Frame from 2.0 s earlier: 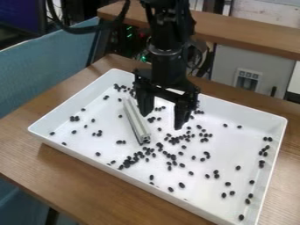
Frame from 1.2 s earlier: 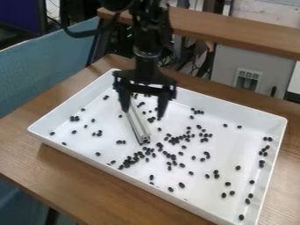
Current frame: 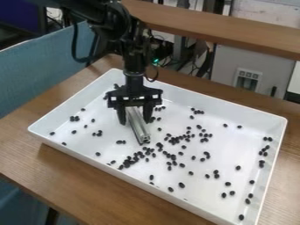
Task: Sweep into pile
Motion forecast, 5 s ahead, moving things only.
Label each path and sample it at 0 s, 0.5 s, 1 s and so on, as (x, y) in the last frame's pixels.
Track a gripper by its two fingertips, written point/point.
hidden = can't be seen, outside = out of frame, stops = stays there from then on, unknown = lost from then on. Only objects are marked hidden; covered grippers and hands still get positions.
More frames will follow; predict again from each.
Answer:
silver aluminum bar: (136, 121) (132, 117) (106, 109) (75, 117) (88, 125) (129, 139) (171, 153) (196, 147) (159, 115) (119, 103) (98, 98)
black beans: (172, 143) (172, 143) (172, 143) (172, 143) (175, 145) (181, 148) (187, 151) (194, 155) stops
black robot gripper: (123, 125)/(147, 123) (125, 120)/(140, 121) (101, 109)/(114, 115) (72, 116)/(82, 123) (84, 126)/(95, 133) (125, 139)/(138, 147) (167, 153)/(181, 161) (191, 147)/(206, 155) (154, 114)/(169, 119) (112, 102)/(126, 106) (92, 95)/(105, 100)

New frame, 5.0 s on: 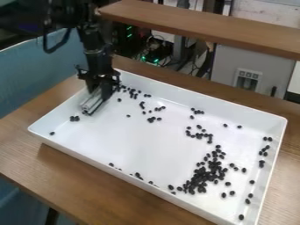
silver aluminum bar: (98, 98) (108, 101) (143, 111) (191, 127) (210, 139) (181, 135) (152, 131) (171, 151) (194, 163) (209, 172) (216, 174)
black beans: (195, 155) (196, 155) (199, 156) (209, 160) (215, 163) (216, 164) (217, 164) (217, 164) (218, 164) (228, 171) (238, 177)
black robot gripper: (92, 95)/(105, 100) (104, 97)/(116, 104) (139, 108)/(150, 116) (186, 124)/(197, 134) (205, 136)/(217, 147) (176, 133)/(189, 141) (147, 130)/(161, 135) (165, 151)/(179, 157) (187, 162)/(203, 169) (202, 170)/(219, 178) (208, 170)/(230, 180)

